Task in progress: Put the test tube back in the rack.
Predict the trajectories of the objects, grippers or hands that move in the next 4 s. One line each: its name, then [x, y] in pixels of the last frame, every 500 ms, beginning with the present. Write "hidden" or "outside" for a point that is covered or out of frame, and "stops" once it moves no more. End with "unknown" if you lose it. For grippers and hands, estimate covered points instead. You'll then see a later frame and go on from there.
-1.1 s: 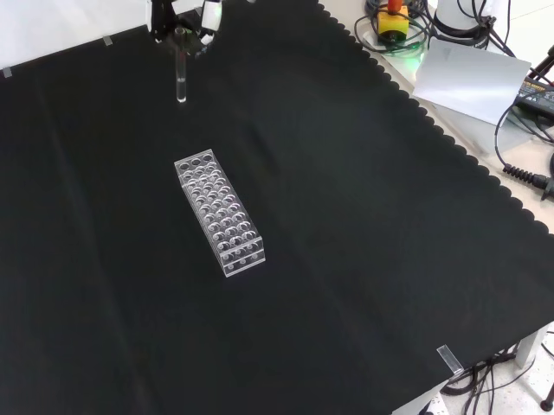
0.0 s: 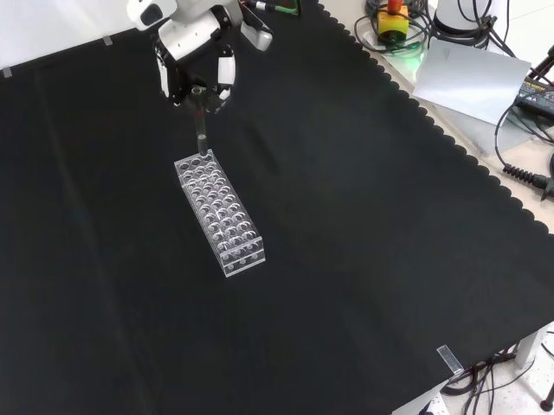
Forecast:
clear glass test tube: [200, 122] [202, 137] [204, 152] [203, 157] [201, 158] [201, 163] [205, 171] [208, 177] [210, 182]
robot's hand: [204, 100] [207, 118] [207, 133] [204, 137] [202, 138] [202, 144] [206, 151] [212, 160] [216, 164]

